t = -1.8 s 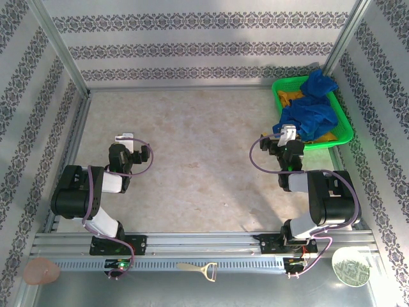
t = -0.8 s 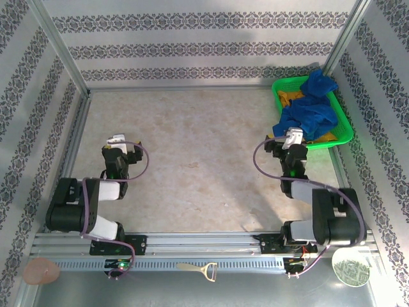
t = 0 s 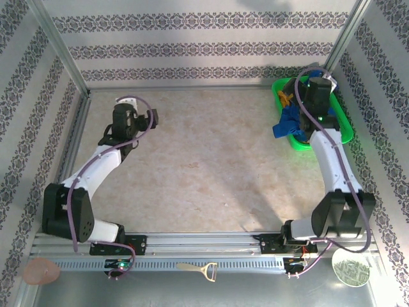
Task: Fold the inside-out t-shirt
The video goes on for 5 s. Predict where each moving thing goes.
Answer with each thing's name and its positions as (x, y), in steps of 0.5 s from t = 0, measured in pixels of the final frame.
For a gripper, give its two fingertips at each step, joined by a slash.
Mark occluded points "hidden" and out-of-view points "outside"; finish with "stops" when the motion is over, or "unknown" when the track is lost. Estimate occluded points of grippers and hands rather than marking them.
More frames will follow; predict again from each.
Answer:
blue t-shirt: (310, 110) (310, 110) (310, 111) (262, 124) (215, 137) (196, 142) (196, 142) (196, 142) (196, 141) (196, 139) (211, 139)
robot's left gripper: (129, 115)/(152, 112) (152, 119)/(173, 118) (157, 123)/(178, 122) (154, 119)/(176, 116) (143, 116)/(166, 111) (140, 124)/(163, 119) (135, 133)/(157, 125) (124, 139)/(144, 127) (125, 144)/(144, 132) (126, 144)/(145, 132) (141, 124)/(159, 114)
robot's right gripper: (294, 85)/(312, 101) (300, 106)/(315, 122) (301, 126)/(301, 126) (281, 41)/(281, 42) (212, 87)/(214, 88) (239, 113)/(262, 117) (193, 113)/(211, 112) (181, 128)/(199, 122) (177, 134)/(189, 128) (198, 108)/(199, 108) (258, 53)/(259, 53)

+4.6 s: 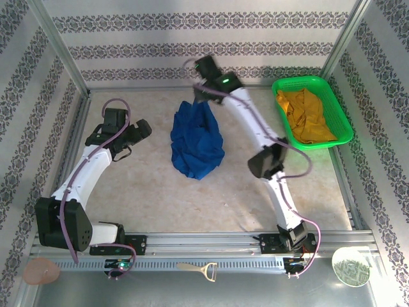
blue t-shirt: (196, 139) (215, 139) (233, 139) (234, 140) (217, 104) (206, 89) (199, 109) (194, 125) (188, 127) (201, 120) (205, 131)
robot's left gripper: (126, 141)/(146, 130) (149, 123)/(167, 113) (182, 119)/(200, 112) (200, 122)/(213, 120) (183, 82)/(183, 81) (116, 43)/(116, 43) (125, 58)/(125, 58) (143, 70)/(143, 70) (155, 66)/(155, 66) (188, 53)/(188, 52) (196, 55)/(202, 51)
robot's right gripper: (204, 92)/(204, 92) (257, 73)/(258, 73) (267, 150)/(267, 150) (270, 142)/(270, 142) (283, 89)/(284, 89) (300, 63)/(300, 63) (261, 93)/(261, 93) (272, 97)/(272, 98) (243, 94)/(258, 102) (198, 80)/(216, 81) (199, 67)/(199, 67)

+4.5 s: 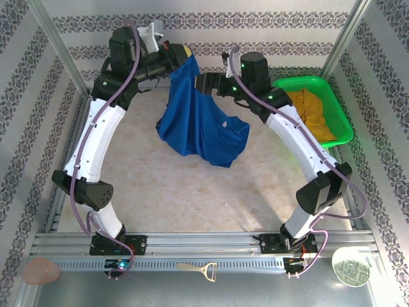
blue t-shirt: (201, 120) (205, 131) (209, 142) (211, 125) (212, 88) (213, 52) (208, 74) (203, 110) (197, 146) stops
robot's left gripper: (189, 52)/(189, 52) (196, 56)/(202, 51) (166, 112)/(180, 103) (161, 137)/(176, 132) (170, 138)/(170, 138) (136, 13)/(136, 13) (119, 13)/(119, 13) (163, 58)/(163, 58) (153, 82)/(169, 76) (134, 161)/(152, 153) (136, 187)/(153, 180)
robot's right gripper: (198, 80)/(215, 80) (199, 67)/(200, 67) (244, 148)/(245, 148) (249, 162)/(250, 162) (250, 146)/(250, 146) (281, 35)/(281, 36) (304, 37)/(305, 37) (261, 83)/(261, 83) (242, 96)/(256, 103) (233, 188)/(247, 191) (224, 195)/(238, 199)

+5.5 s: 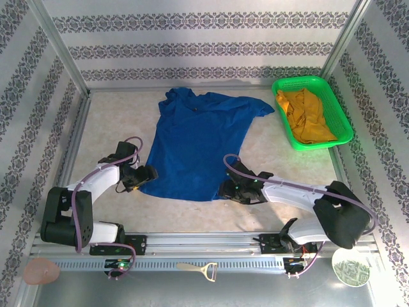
blue t-shirt: (197, 146) (176, 145) (156, 145) (145, 150) (148, 150) (162, 148) (203, 144) (213, 143) (213, 142) (212, 142) (211, 146)
robot's left gripper: (139, 185)/(154, 178) (148, 179)/(148, 179) (120, 69)/(120, 69) (145, 90)/(145, 90) (148, 90)/(148, 90) (145, 100)/(145, 100) (162, 145)/(162, 145) (163, 166)/(163, 166) (163, 156)/(163, 156) (165, 148)/(165, 148) (161, 173)/(161, 173)
robot's right gripper: (222, 193)/(233, 197) (234, 183)/(235, 183) (287, 98)/(288, 98) (218, 163)/(230, 167) (181, 175)/(198, 175) (202, 165)/(203, 165) (230, 99)/(246, 105) (219, 176)/(232, 181) (205, 167)/(211, 169) (230, 144)/(231, 144) (216, 158)/(233, 162)

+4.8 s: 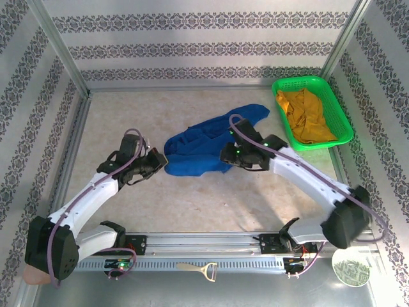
blue t-shirt: (212, 143) (208, 150) (206, 153) (206, 153) (206, 153) (210, 120) (219, 83) (204, 113) (200, 148) (199, 155) (199, 155)
robot's left gripper: (167, 162)/(167, 161) (155, 174)/(155, 174) (154, 174)/(154, 174) (154, 174)/(154, 173) (155, 171)/(155, 171) (154, 146)/(154, 146) (150, 42)/(150, 42) (148, 50)/(149, 50) (150, 144)/(150, 144) (147, 138)/(147, 138) (148, 136)/(148, 136)
robot's right gripper: (224, 157)/(231, 159) (234, 172)/(249, 178) (223, 179)/(235, 184) (214, 176)/(223, 180) (211, 180)/(224, 187) (224, 153)/(224, 153) (272, 38)/(273, 38) (256, 80)/(256, 81) (211, 116)/(224, 121) (209, 140)/(220, 141) (213, 149)/(224, 151)

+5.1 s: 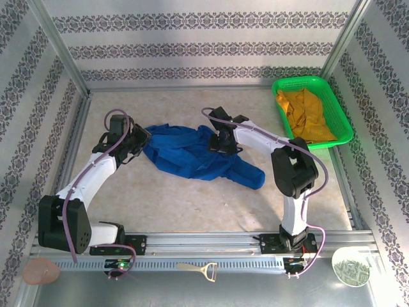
blue t-shirt: (199, 155) (197, 153) (213, 83) (204, 126) (199, 168) (198, 181) (198, 181) (201, 152) (205, 107) (197, 99) (207, 52)
robot's left gripper: (148, 136)/(148, 136) (144, 123)/(144, 122) (118, 46)/(118, 46) (112, 49)/(112, 48) (147, 156)/(147, 156) (147, 159)/(147, 159) (147, 159)/(147, 159) (146, 150)/(146, 150) (117, 53)/(117, 53) (133, 51)/(133, 50) (141, 6)/(141, 6)
robot's right gripper: (213, 150)/(224, 152) (224, 130)/(224, 130) (279, 52)/(280, 52) (271, 93)/(272, 93) (241, 176)/(255, 180) (198, 157)/(215, 154) (199, 172)/(212, 168) (216, 153)/(216, 153) (288, 61)/(289, 61) (265, 42)/(266, 43) (271, 17)/(272, 18)

